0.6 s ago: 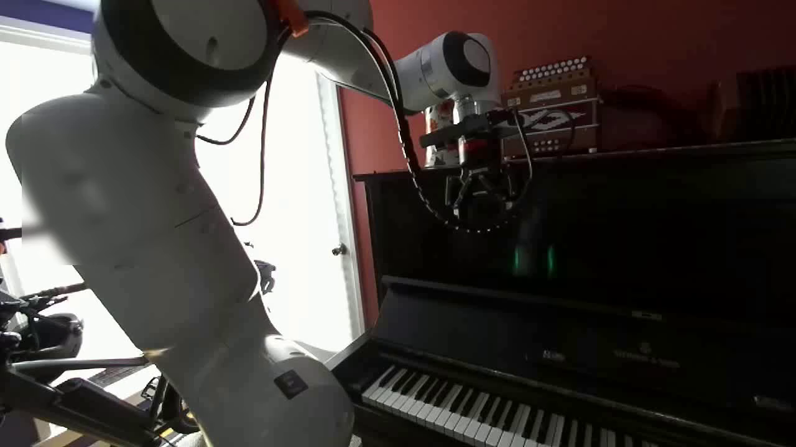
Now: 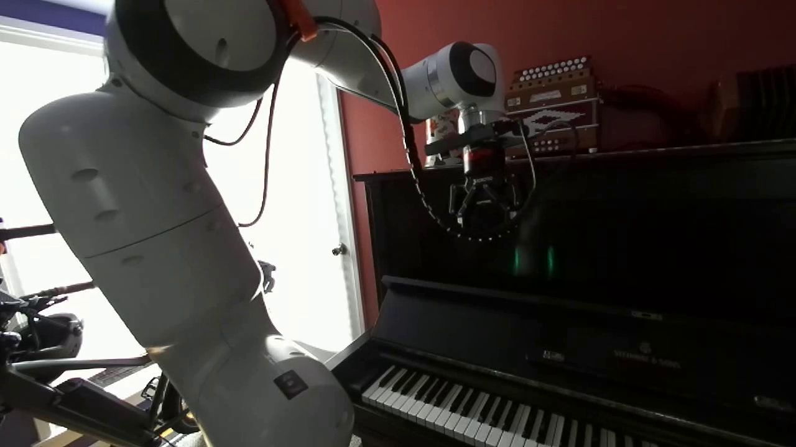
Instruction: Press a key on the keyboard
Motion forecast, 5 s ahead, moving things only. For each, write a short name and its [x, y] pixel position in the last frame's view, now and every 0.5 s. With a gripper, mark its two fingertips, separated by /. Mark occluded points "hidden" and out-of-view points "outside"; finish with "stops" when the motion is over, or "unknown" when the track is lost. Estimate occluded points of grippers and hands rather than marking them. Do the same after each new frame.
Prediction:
gripper: [513, 234]/[472, 237] [539, 313]/[494, 307] [554, 397]/[505, 380] [553, 415]/[505, 395] [562, 420]/[514, 402] outside/[544, 441] outside outside outside stops

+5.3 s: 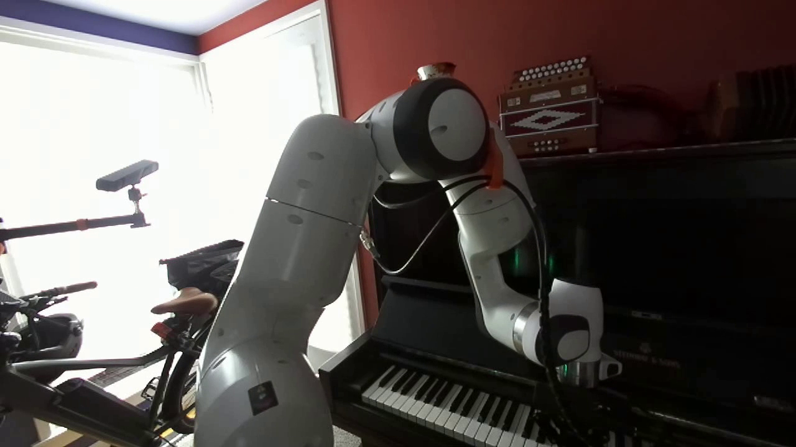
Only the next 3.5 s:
gripper: outside outside outside outside [582, 445]/[574, 443] [601, 432]/[564, 424] [609, 411]/[557, 400] [602, 375]/[550, 365]

